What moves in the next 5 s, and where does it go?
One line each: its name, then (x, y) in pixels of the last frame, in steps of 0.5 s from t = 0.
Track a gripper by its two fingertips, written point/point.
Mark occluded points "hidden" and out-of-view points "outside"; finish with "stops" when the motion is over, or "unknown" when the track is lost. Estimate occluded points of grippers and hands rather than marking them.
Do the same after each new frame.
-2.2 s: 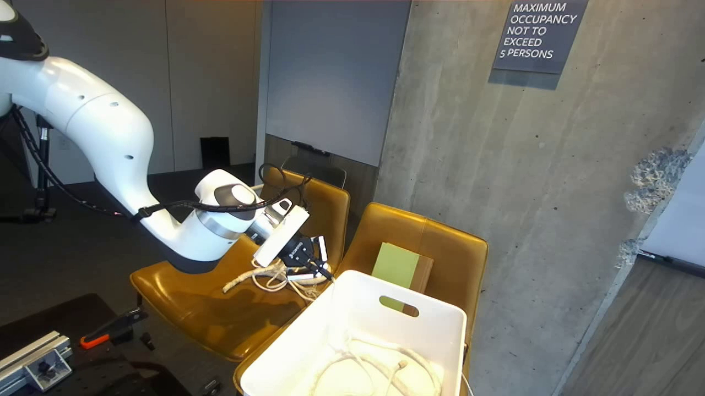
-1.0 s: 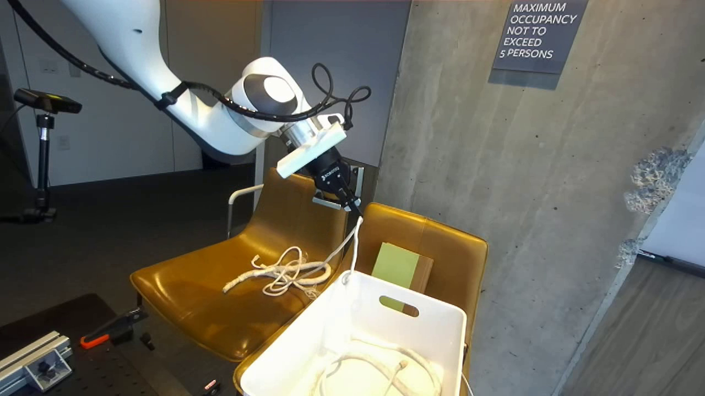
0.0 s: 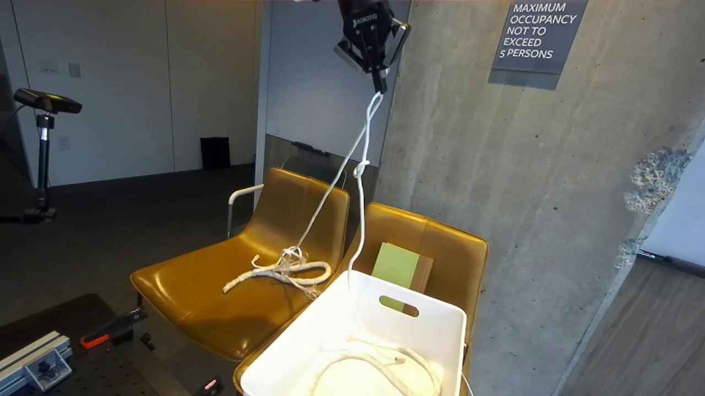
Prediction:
long white rope: (357, 264) (375, 274) (389, 292) (387, 320) (379, 350) (377, 360) stops
gripper: (384, 93)/(384, 93) (445, 110)/(445, 110) (483, 160)/(483, 160) (467, 208)/(467, 207) (454, 233)/(445, 232) (440, 226)/(405, 222) (379, 207)/(336, 208) (328, 206)/(291, 211) (323, 228)/(290, 234) (342, 247)/(311, 253) (364, 259)/(333, 266)

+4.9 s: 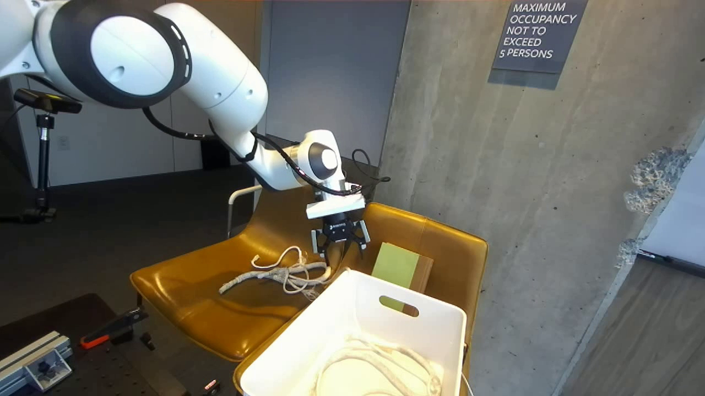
long white rope: (377, 361) (377, 361) (377, 361) (376, 353) (381, 335) (395, 325) (394, 319) (376, 341) (370, 370) stops
gripper: (362, 257)/(331, 264) (371, 267)/(341, 276) (359, 274)/(346, 278) (354, 270)/(352, 271) (384, 243)/(383, 243) (444, 220)/(441, 220) (440, 210)/(437, 209) (383, 224)/(379, 223) (402, 230)/(366, 222) (342, 206)/(300, 193) (281, 211)/(243, 200)

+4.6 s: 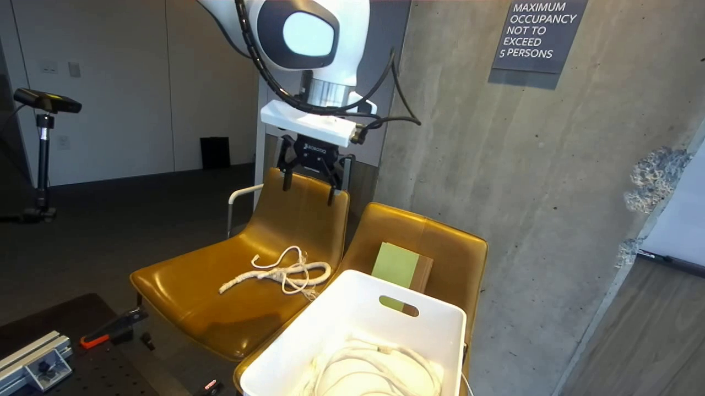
gripper: (329, 204)/(289, 191) (270, 217)/(232, 207) (231, 228)/(197, 221) (222, 243)/(192, 235) (230, 266)/(203, 257) (251, 263)/(225, 258) (274, 273)/(248, 270) (267, 281)/(242, 277) (267, 282)/(245, 279) (262, 286)/(254, 285) (256, 284)/(256, 284)

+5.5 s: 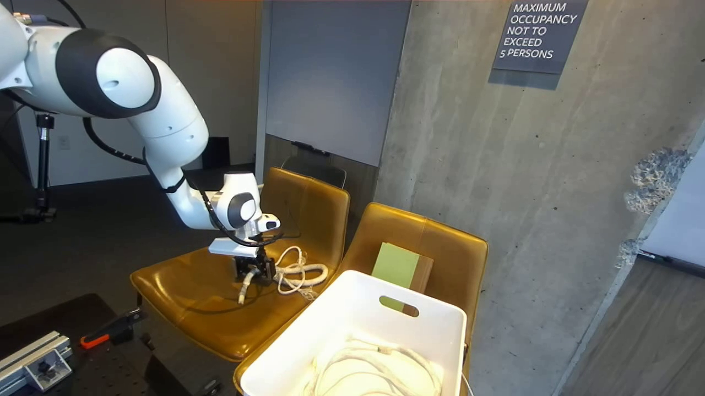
thick looped white rope: (283, 279) (290, 262) (298, 237) (313, 202) (358, 167) (396, 182) (423, 228) (436, 280) (429, 331) (405, 364) (405, 364)
thin frayed white rope: (296, 279) (299, 277) (302, 282) (304, 287) (299, 295) stops
gripper: (259, 282)/(259, 282) (279, 251)/(279, 251) (305, 217)/(305, 217) (325, 178)/(325, 178) (370, 133)/(370, 133) (399, 134)/(399, 134) (431, 191)/(431, 191) (455, 246)/(455, 246) (462, 276)/(447, 274) (464, 280)/(423, 276) (414, 251)/(372, 249)

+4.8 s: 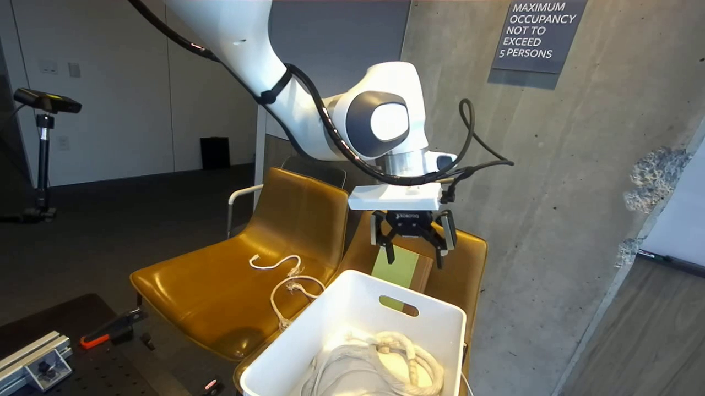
thin frayed white rope: (295, 298) (295, 298) (295, 298) (295, 298) (295, 298) (295, 298) (295, 298) (295, 299) (295, 297) (295, 299) (304, 284)
gripper: (440, 267)/(395, 263) (374, 228)/(335, 227) (315, 220)/(280, 219) (292, 245)/(259, 245) (283, 271)/(252, 271) (288, 280)/(259, 281) (305, 288)/(277, 291) (305, 289)/(278, 291) (299, 293)/(288, 294) (295, 299)/(295, 299) (307, 279)/(307, 279)

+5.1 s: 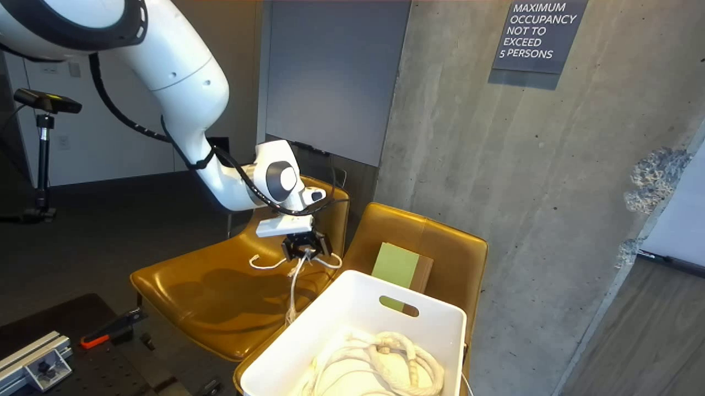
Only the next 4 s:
thin frayed white rope: (307, 278) (345, 250) (382, 233) (404, 290) (400, 334) (397, 359) stops
gripper: (314, 265)/(314, 265) (343, 210)/(343, 210) (388, 216)/(388, 216) (414, 279)/(414, 279) (411, 299)/(402, 298) (409, 280)/(378, 278) (359, 236)/(324, 235) (292, 217)/(262, 214) (256, 227)/(230, 222)

